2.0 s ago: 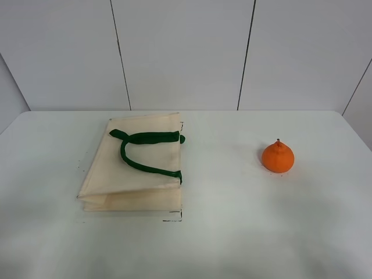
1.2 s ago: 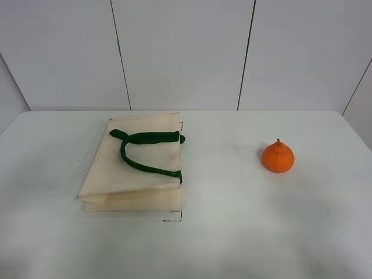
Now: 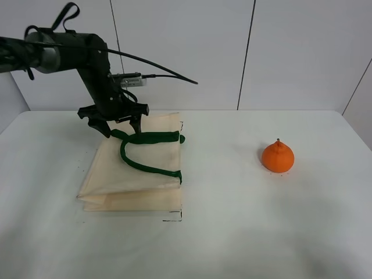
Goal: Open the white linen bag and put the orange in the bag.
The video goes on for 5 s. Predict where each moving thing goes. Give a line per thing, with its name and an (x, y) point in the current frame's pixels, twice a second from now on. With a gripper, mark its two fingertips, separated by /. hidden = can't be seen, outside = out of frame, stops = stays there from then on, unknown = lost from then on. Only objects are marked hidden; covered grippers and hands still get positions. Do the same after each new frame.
linen bag with green handles: (137, 164) (137, 164) (137, 164) (139, 157) (141, 150) (142, 145) (143, 144) (144, 144) (144, 144) (145, 142) (148, 142)
orange: (278, 158) (278, 158) (278, 158) (278, 158) (278, 158) (278, 158) (278, 158) (278, 158) (277, 155) (265, 121) (226, 105)
left gripper: (108, 137)/(139, 134) (113, 157)/(142, 156) (121, 162)/(134, 161) (119, 115)/(129, 114) (117, 67)/(124, 68) (115, 39)/(120, 40) (117, 37)/(123, 38) (117, 37)/(123, 38) (117, 37)/(123, 38) (115, 32)/(121, 34) (115, 30)/(120, 32)
right gripper: outside outside outside outside outside (324, 137)/(356, 138) (284, 138)/(318, 138) (268, 154)/(303, 154) (271, 148)/(284, 153) (264, 111)/(265, 120) (226, 90)/(232, 99)

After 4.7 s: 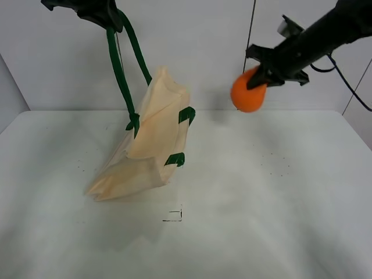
linen bag with green handles: (147, 141) (148, 142) (150, 143) (151, 144) (151, 144) (151, 144) (151, 144) (151, 144) (152, 145) (153, 151) (155, 157)
orange: (249, 91) (213, 113) (177, 135) (147, 152) (146, 153) (144, 153) (144, 153) (144, 153) (144, 153) hidden hidden
left gripper: (115, 30)/(120, 32) (115, 30)/(121, 32) (115, 31)/(121, 32) (115, 31)/(121, 32) (115, 31)/(121, 32) (115, 31)/(121, 33) (115, 31)/(121, 33) (115, 31)/(121, 33) (117, 38)/(124, 40) (126, 70)/(139, 71) (134, 101)/(153, 102)
right gripper: (249, 79)/(248, 89) (213, 96)/(223, 105) (176, 114)/(198, 120) (158, 127)/(190, 132) (211, 121)/(245, 124) (264, 116)/(300, 116) outside outside outside outside outside

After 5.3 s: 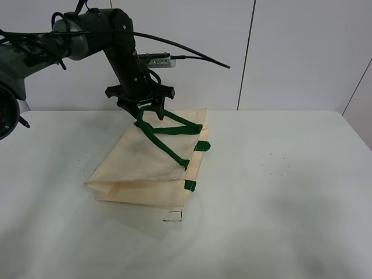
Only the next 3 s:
left gripper: (139, 119)/(162, 120) (106, 115)/(131, 117) (77, 117)/(104, 116) (48, 136)/(78, 134) (32, 158)/(65, 156) outside outside

